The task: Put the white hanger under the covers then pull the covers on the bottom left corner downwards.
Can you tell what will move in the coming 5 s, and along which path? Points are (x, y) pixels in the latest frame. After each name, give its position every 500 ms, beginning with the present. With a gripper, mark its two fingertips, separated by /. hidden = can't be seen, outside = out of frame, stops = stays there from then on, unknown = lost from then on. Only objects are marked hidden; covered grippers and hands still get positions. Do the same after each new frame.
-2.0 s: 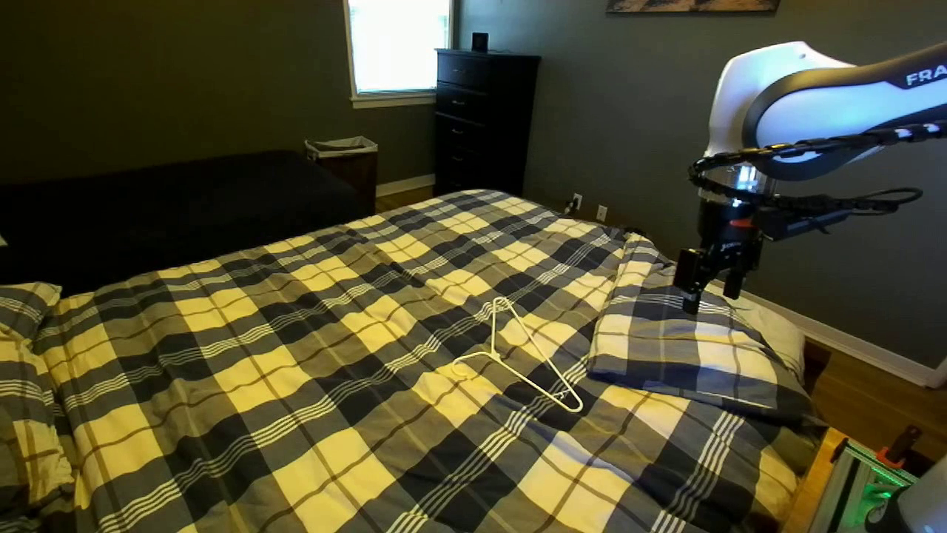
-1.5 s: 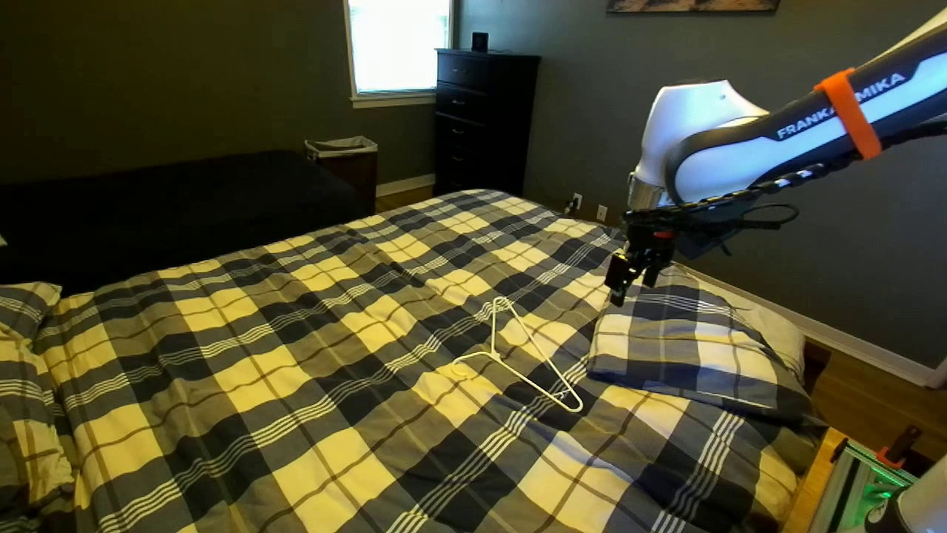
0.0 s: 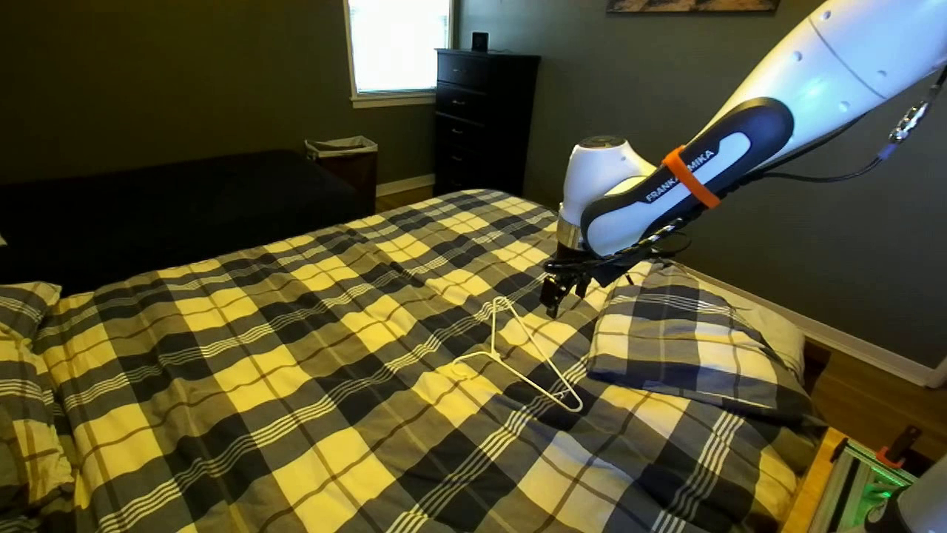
white plastic hanger: (519, 357) (519, 357) (519, 357) (519, 357) (519, 357) (519, 357) (518, 357) (516, 358) (527, 352) (556, 337) (586, 322)
gripper: (580, 295)/(554, 315) (567, 322)/(545, 341) (573, 329)/(549, 345) (569, 337)/(542, 349) (560, 342)/(533, 351) (550, 349)/(535, 354) (548, 350)/(534, 355) (540, 353)/(538, 354) (539, 346)/(536, 347) (561, 331)/(558, 331) (610, 322)/(607, 322)

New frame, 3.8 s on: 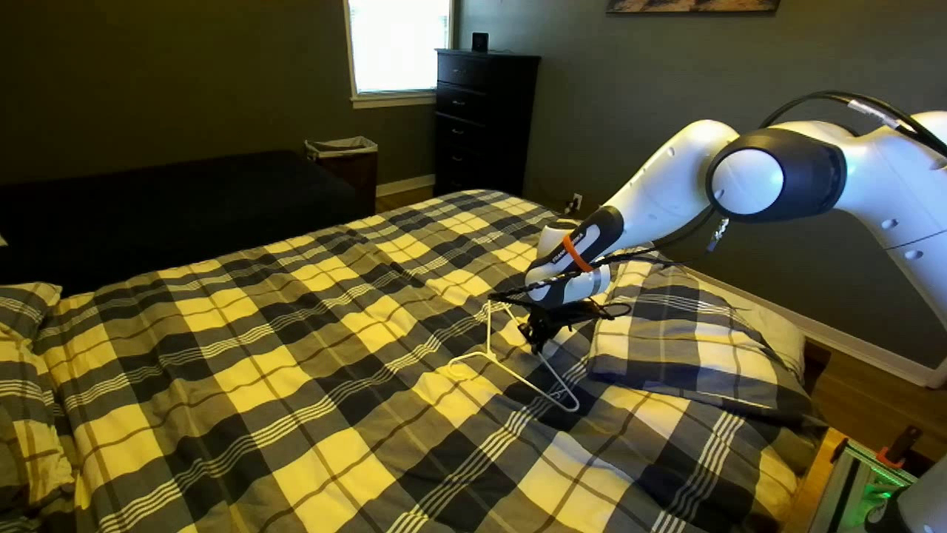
white plastic hanger: (515, 358) (544, 343) (574, 328) (601, 316) (624, 309) (648, 303) (678, 293) (691, 290) (707, 292) (728, 295) (749, 297)
gripper: (539, 352)/(536, 353) (547, 336)/(544, 336) (590, 327)/(587, 327) (627, 317)/(624, 317) (635, 316)/(631, 316) (672, 315)/(669, 314) (706, 305)/(703, 303) (712, 303)/(709, 301) (741, 300)/(738, 299) (761, 296)/(758, 295) (778, 308)/(775, 307)

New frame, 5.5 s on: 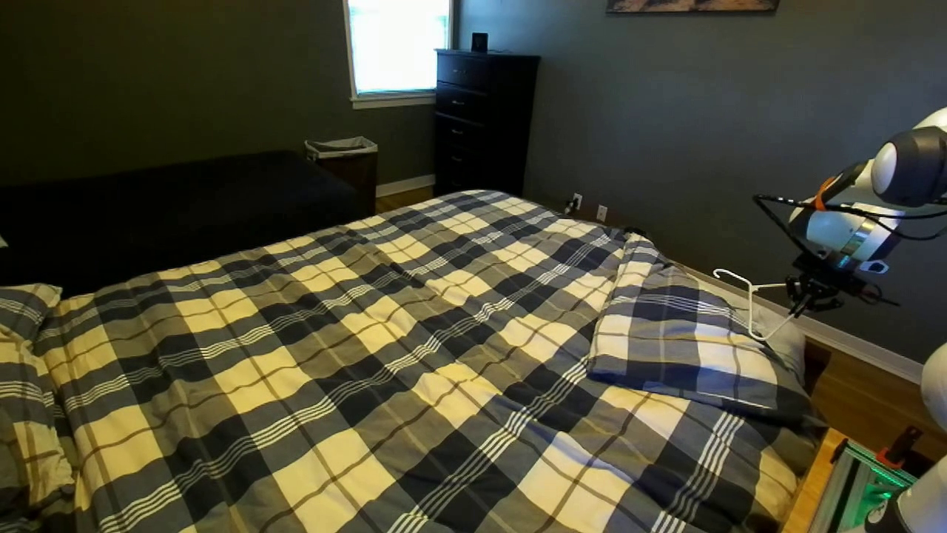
white plastic hanger: (768, 302) (781, 295) (774, 295) (762, 296) (748, 298) (736, 301) (725, 303) stops
gripper: (799, 316)/(795, 314) (813, 311)/(809, 309) (805, 308)/(801, 307) (803, 308)/(800, 307) (784, 309)/(781, 307) (767, 313)/(764, 312) (756, 313)/(753, 312) (729, 322)/(725, 321) (746, 318)/(725, 312) (758, 296)/(725, 285) (735, 294)/(701, 283)

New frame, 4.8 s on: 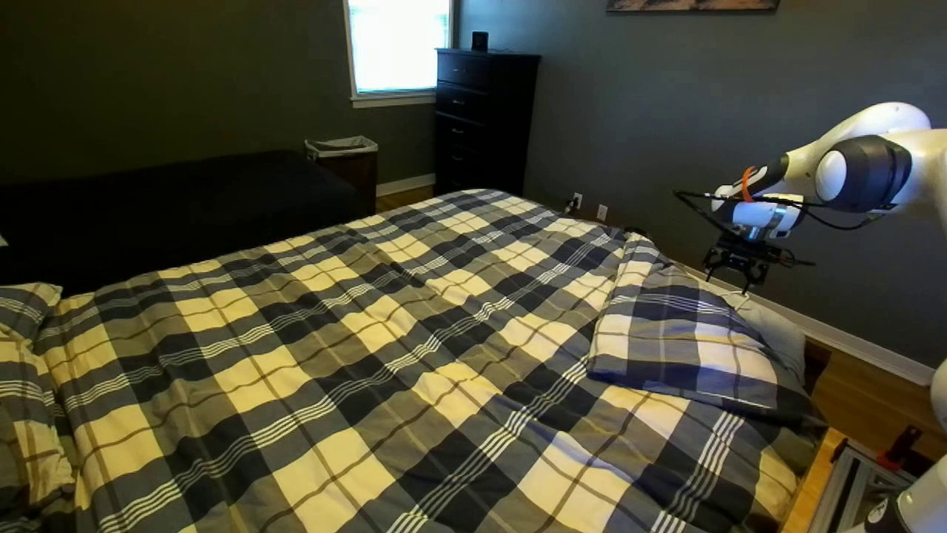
gripper: (745, 293)/(711, 282) (720, 296)/(685, 285) (693, 307)/(658, 295) (668, 316)/(633, 307) (658, 319)/(622, 312) (645, 335)/(610, 335) (629, 349)/(597, 356) (623, 358)/(599, 366) (632, 357)/(626, 359) (672, 348)/(669, 349) (725, 341)/(722, 341)

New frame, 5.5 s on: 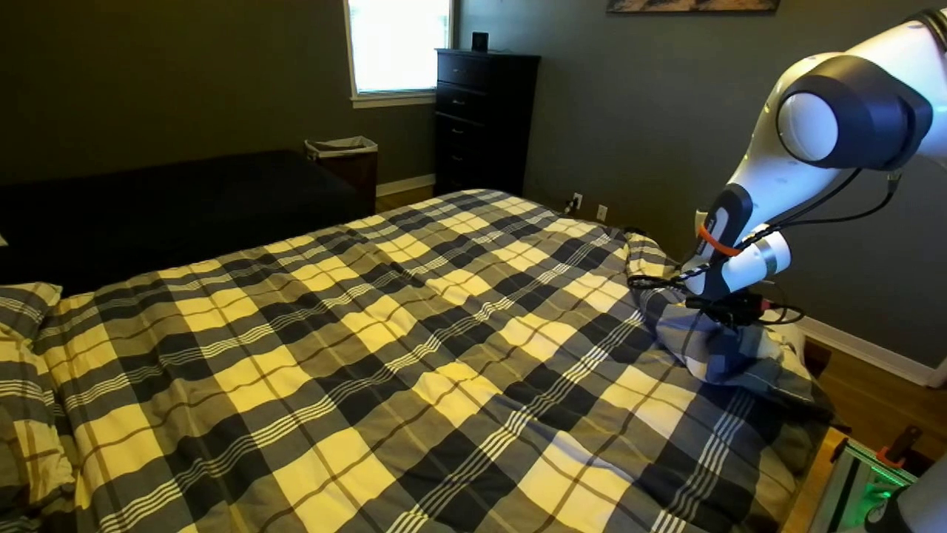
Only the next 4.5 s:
gripper: (736, 335)/(732, 334) (745, 334)/(742, 333) (806, 333)/(803, 332) (848, 326)/(845, 325) (876, 329)/(873, 328) (880, 325)/(869, 320) (870, 309)/(843, 295) (842, 294)/(806, 278) (825, 279)/(783, 268) (824, 268)/(779, 260)

